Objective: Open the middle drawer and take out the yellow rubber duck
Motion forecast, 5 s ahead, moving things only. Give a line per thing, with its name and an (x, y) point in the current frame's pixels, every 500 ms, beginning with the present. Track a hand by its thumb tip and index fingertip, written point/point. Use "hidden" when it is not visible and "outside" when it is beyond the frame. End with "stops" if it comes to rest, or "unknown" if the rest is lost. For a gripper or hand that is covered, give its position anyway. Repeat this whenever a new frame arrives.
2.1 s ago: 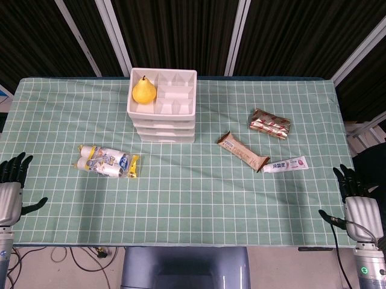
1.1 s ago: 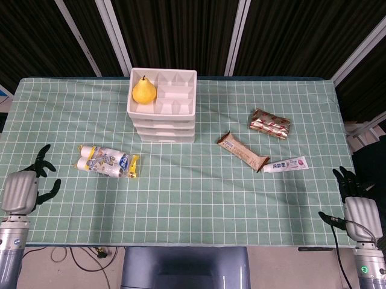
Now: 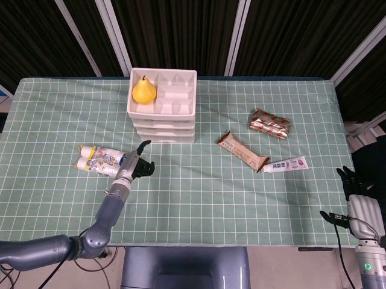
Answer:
clear plastic middle drawer: (165, 117) (165, 117) (165, 117) (166, 117) (167, 118) (168, 122) (170, 127) (170, 127) (170, 127) (170, 127) (171, 131)
left robot hand: (153, 163)/(150, 141) (165, 157)/(161, 137) (173, 153)/(168, 134) (177, 151)/(175, 133) (179, 151)/(177, 134) (178, 153)/(178, 138) (175, 159)/(178, 145) (168, 158)/(172, 144) (158, 151)/(162, 137) (150, 149)/(153, 135) (151, 154)/(154, 142)

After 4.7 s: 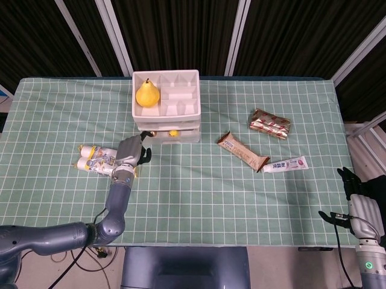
clear plastic middle drawer: (170, 127) (171, 133) (171, 140) (171, 147) (169, 152) stops
yellow rubber duck: (173, 132) (176, 141) (176, 149) (175, 156) (172, 161) (170, 164) stops
small brass bell: (153, 133) (154, 141) (154, 148) (154, 155) (150, 159) (148, 161) (148, 161) hidden hidden hidden hidden
small yellow candy packet: hidden (184, 128) (184, 134) (184, 140) (181, 145) (180, 148) stops
left robot hand: (150, 149)/(153, 135) (152, 157)/(156, 147) (151, 164)/(155, 155) (149, 170)/(154, 162) (147, 176)/(151, 165) (149, 181)/(150, 161) (156, 173)/(164, 150) (155, 163)/(173, 144) (165, 164)/(183, 153) (168, 162)/(185, 154) (169, 162)/(189, 157)

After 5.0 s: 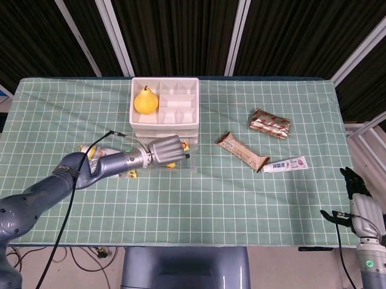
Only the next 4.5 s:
yellow rubber duck: (170, 164) (170, 164) (171, 163) (173, 161) (178, 158) (179, 181) (157, 204) (146, 211) (142, 212) (143, 211)
left robot hand: (169, 162)/(189, 157) (168, 164)/(186, 159) (168, 164)/(186, 159) (170, 161)/(187, 156) (174, 159)/(192, 154) (174, 182)/(193, 177) (154, 205)/(172, 201) (143, 211)/(161, 206) (139, 211)/(158, 201) (138, 208)/(162, 190)

